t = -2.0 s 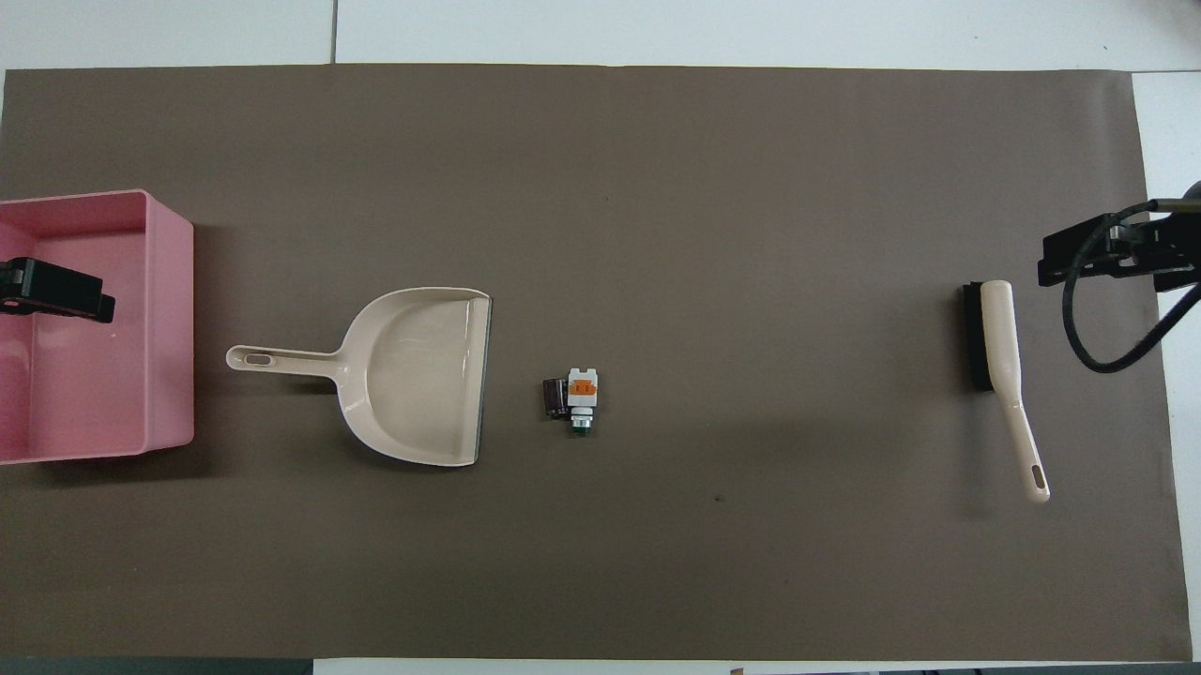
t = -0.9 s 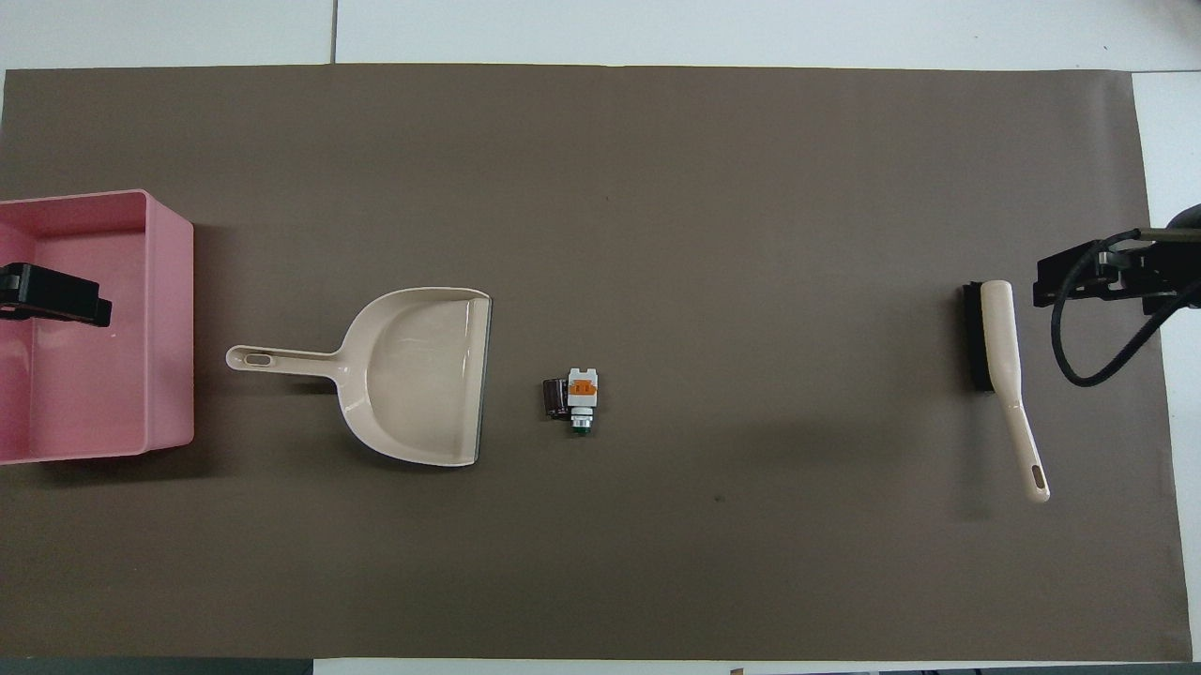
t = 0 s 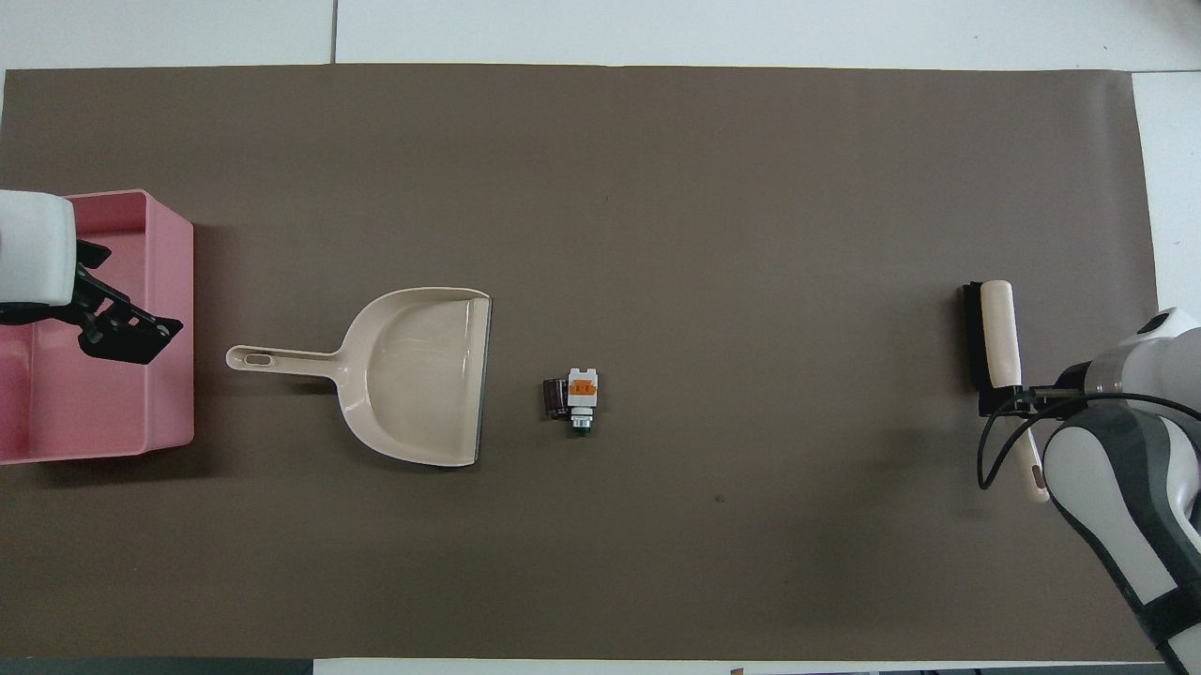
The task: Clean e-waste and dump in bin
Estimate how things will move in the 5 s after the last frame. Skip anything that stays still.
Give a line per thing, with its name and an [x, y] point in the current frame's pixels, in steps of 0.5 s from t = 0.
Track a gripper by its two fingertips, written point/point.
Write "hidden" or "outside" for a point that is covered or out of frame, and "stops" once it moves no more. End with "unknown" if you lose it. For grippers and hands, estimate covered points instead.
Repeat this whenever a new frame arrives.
beige dustpan: [394, 373] [394, 373] [394, 373] [394, 373] [394, 366] [391, 355] [393, 359] [402, 368] [416, 379] stops
beige hand brush with black bristles: [1002, 375] [1002, 375] [1002, 375] [1002, 375] [1001, 375] [998, 371] [926, 379] [780, 406] [688, 435] [627, 434] [539, 436]
white and orange push-button switch: [582, 399] [582, 399] [582, 399] [582, 399] [582, 399] [582, 399] [582, 399] [582, 399] [582, 399] [582, 399] [510, 405]
black cylindrical capacitor: [555, 398] [555, 398] [555, 398] [555, 398] [555, 398] [555, 398] [555, 398] [555, 398] [555, 398] [555, 398] [490, 422]
robot's left gripper: [163, 326]/[96, 258] [217, 358]/[194, 274] [262, 368]/[255, 292] [288, 381]/[289, 313] [300, 379]/[300, 330] [310, 369]/[310, 345] [286, 354]/[287, 329] [309, 365]/[311, 340] [331, 379]/[334, 355] stops
robot's right gripper: [1058, 409]/[985, 406] [1051, 417]/[983, 414] [1038, 418]/[984, 415] [1032, 418]/[987, 416] [1028, 418]/[989, 416] [1018, 419]/[999, 418] [976, 398]/[955, 399] [803, 443]/[783, 448] [707, 491]/[687, 495] [661, 481]/[643, 487] [571, 476]/[552, 481]

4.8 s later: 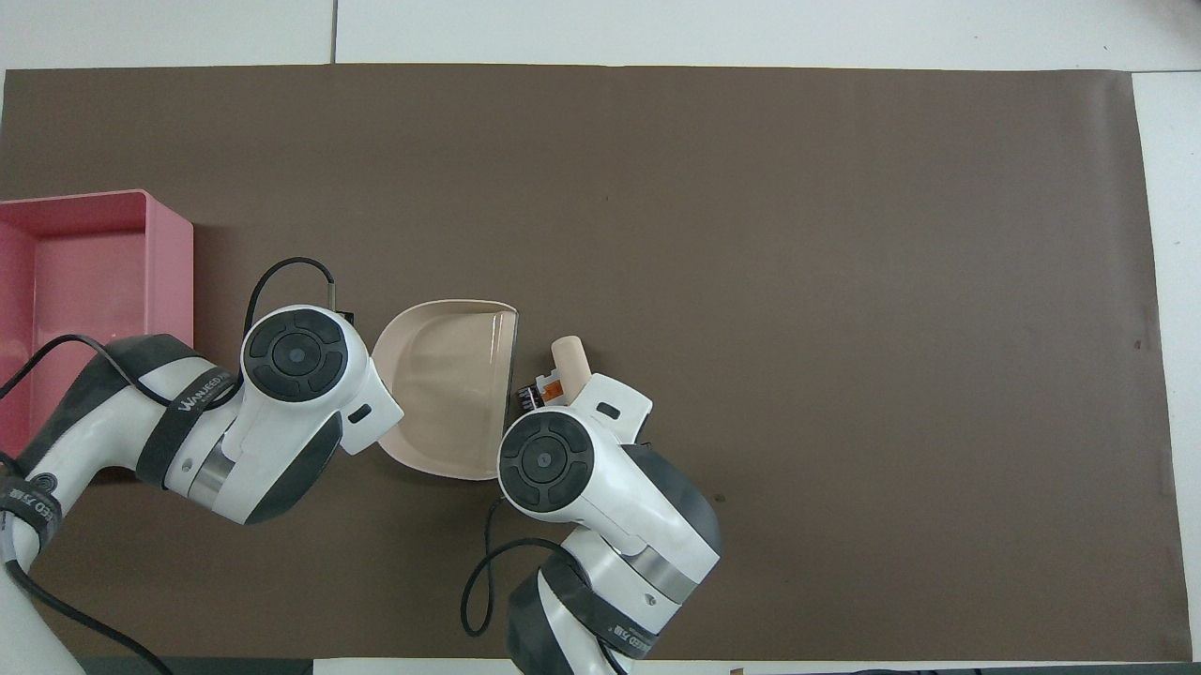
beige dustpan: [420, 386] [420, 386] [411, 384] [399, 379] [345, 354] [216, 322] [70, 308] [23, 296] [4, 296] hidden hidden
beige hand brush with black bristles: [584, 429] [491, 443] [470, 447] [528, 424] [700, 360] [872, 324] [986, 331] [991, 346] [992, 358] stops
white and orange push-button switch: [554, 399] [463, 411] [433, 411] [425, 406] [375, 384] [247, 357] [98, 349] hidden hidden [68, 347] [118, 330]
black cylindrical capacitor: [531, 405] [446, 440] [419, 448] [410, 444] [359, 422] [238, 399] [97, 392] hidden hidden [86, 373] [135, 388]
robot's left gripper: [332, 383]/[336, 358] [332, 384]/[335, 359] [328, 385]/[331, 361] [316, 383]/[318, 360] [272, 367]/[274, 342] [123, 340]/[122, 312] outside outside outside outside outside
robot's right gripper: [614, 470]/[596, 476] [510, 493]/[491, 497] [470, 500]/[449, 503] [516, 498]/[494, 501] [719, 406]/[697, 406] [923, 348]/[902, 348] [1010, 373]/[991, 374] [1019, 391]/[1001, 392] [1024, 396]/[993, 398] [1080, 351]/[1004, 357] [1184, 287]/[1085, 284]

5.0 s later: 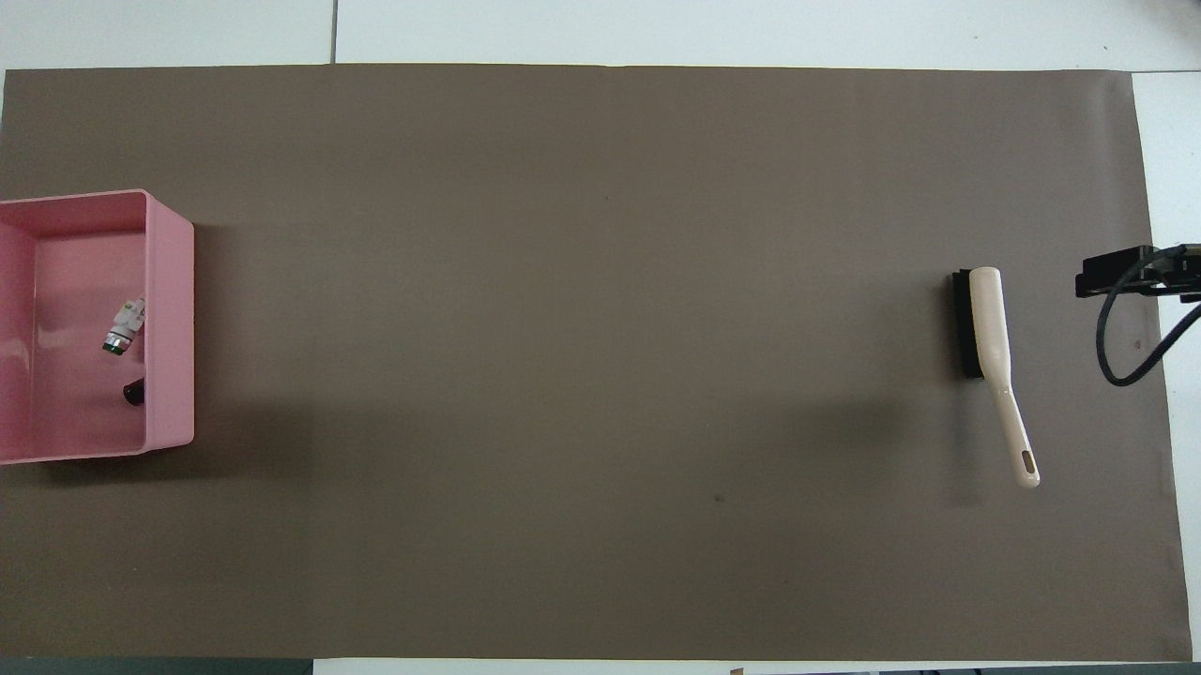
beige dustpan: hidden hidden hidden [105, 332] [266, 357] [392, 369] [415, 371] stops
white and orange push-button switch: [124, 328] [135, 298] [135, 298] hidden [135, 298] stops
black cylindrical capacitor: [141, 390] [148, 431] [148, 431] hidden hidden hidden hidden hidden [148, 431] stops
robot's left gripper: outside outside outside outside [162, 347]/[169, 320] [308, 366]/[311, 341] [328, 368]/[331, 342] [293, 392]/[288, 323] [217, 394]/[156, 342] [198, 354]/[115, 344] [77, 296]/outside
robot's right gripper: [1194, 288]/[1093, 283] outside/[1111, 276] [1199, 301]/[1089, 291] outside/[1093, 300] [1199, 311]/[1088, 305] outside/[1093, 297] [1199, 295]/[1085, 293] [1199, 292]/[1085, 291] [1197, 291]/[1084, 289] [1197, 291]/[1084, 289] [1186, 288]/[1072, 289]

